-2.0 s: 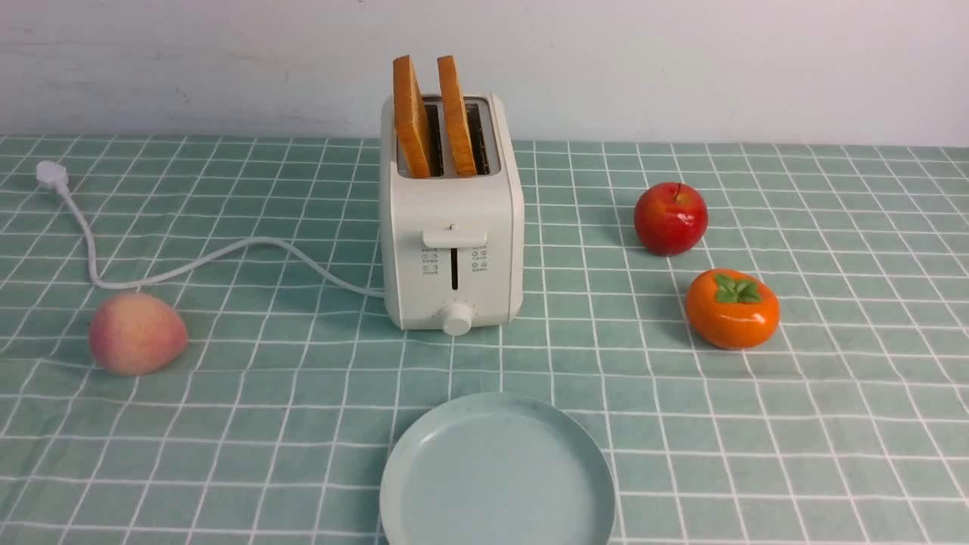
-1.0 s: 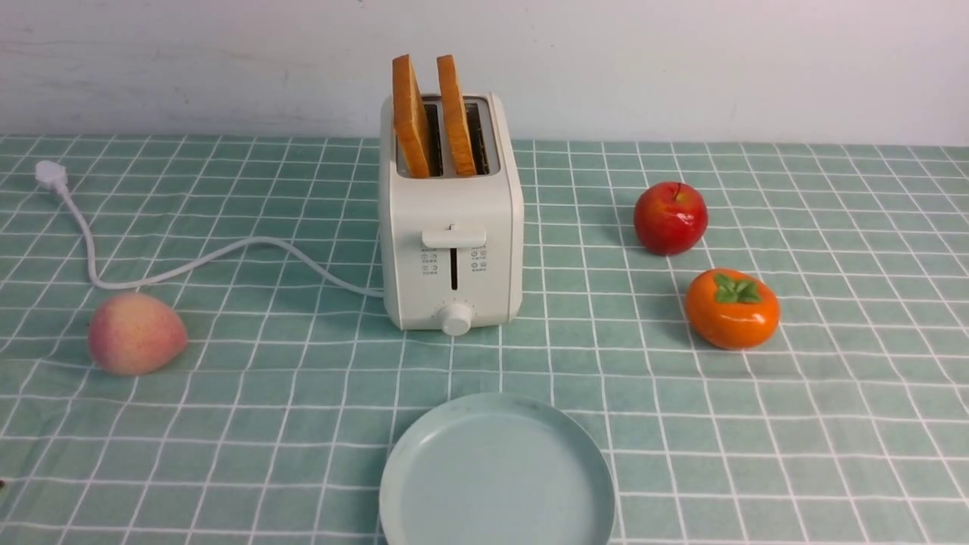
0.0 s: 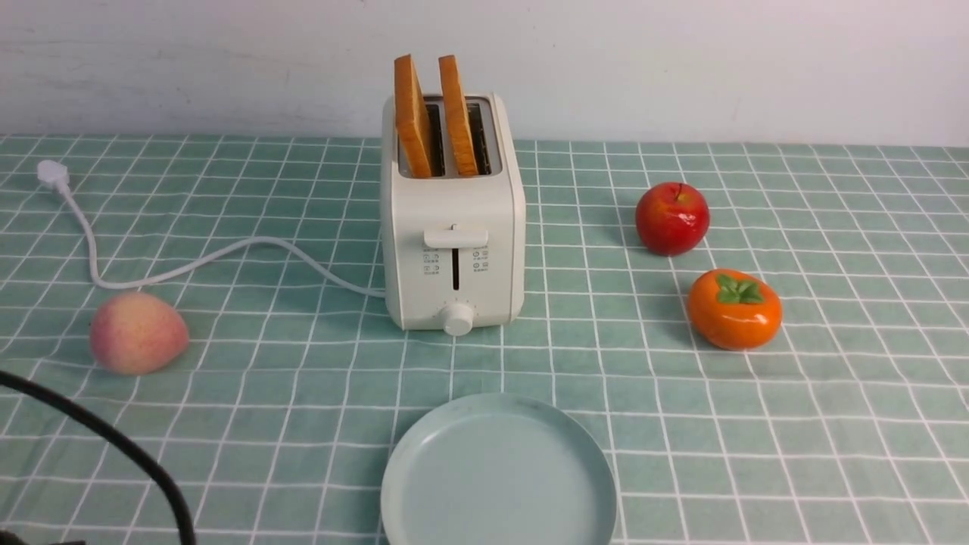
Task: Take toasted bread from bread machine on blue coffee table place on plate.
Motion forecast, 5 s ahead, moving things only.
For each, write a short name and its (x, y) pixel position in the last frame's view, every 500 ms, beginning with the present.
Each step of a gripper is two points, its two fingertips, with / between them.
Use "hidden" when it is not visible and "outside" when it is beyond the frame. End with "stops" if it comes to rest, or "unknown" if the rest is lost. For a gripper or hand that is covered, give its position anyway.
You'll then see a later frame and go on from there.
toasted bread slice: (412, 124) (412, 124) (412, 124) (411, 125) (410, 126) (385, 75) (469, 376) (479, 471) (472, 481) stops
toasted bread slice: (457, 123) (457, 123) (457, 123) (456, 123) (455, 123) (471, 120) (475, 120) (475, 120) (475, 120) (475, 120) (542, 84)
robot's left gripper: outside outside (202, 409)/(202, 409) (333, 135)/(356, 129) (391, 140)/(430, 132) outside (427, 412)/(435, 409) (414, 491)/(450, 475) (328, 422)/(328, 422) (100, 399)/(100, 399) (9, 432)/(9, 432)
robot's right gripper: outside (943, 467)/(944, 468) (902, 465)/(905, 466) (948, 510)/(956, 512) (948, 514)/(961, 517) (947, 514)/(962, 517) (946, 517)/(965, 521) (943, 493)/(963, 498) (897, 231)/(914, 235) (552, 120)/(580, 118) (459, 103)/(517, 103)

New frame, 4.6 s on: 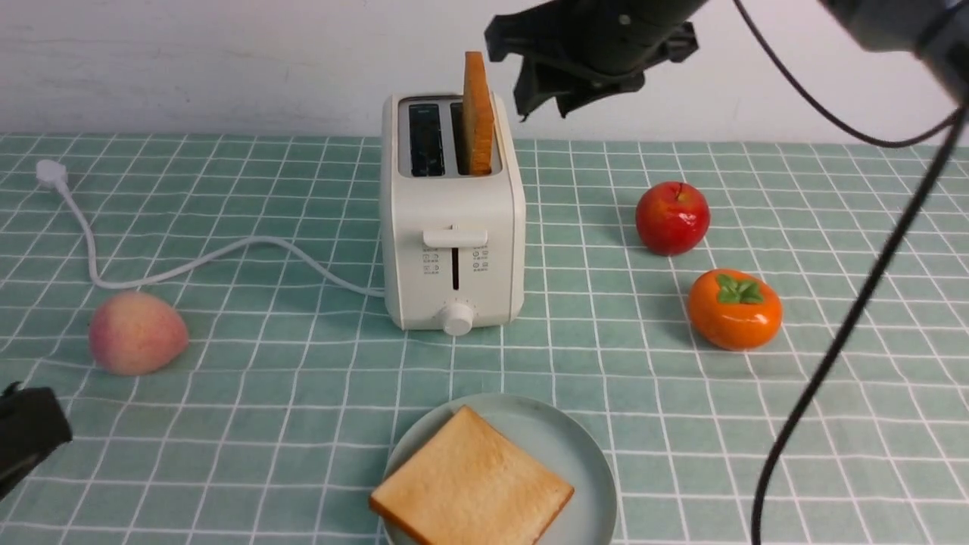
toasted bread slice: (475, 120) (558, 75) (641, 31) (646, 100) (537, 337) (484, 478) stops
robot's left gripper: (56, 409)/(56, 409) (11, 435)/(11, 435) (18, 433)/(18, 433) (20, 426)/(20, 426) (38, 425)/(38, 425) (41, 433)/(41, 433) (42, 438)/(42, 438) (43, 438)/(43, 438) (42, 426)/(42, 426) (34, 428)/(35, 428) outside
robot's right gripper: (522, 103)/(561, 102) (457, 111)/(509, 110) outside (655, 216)/(668, 212) (475, 406)/(484, 407) (568, 410)/(616, 394) outside outside outside outside outside

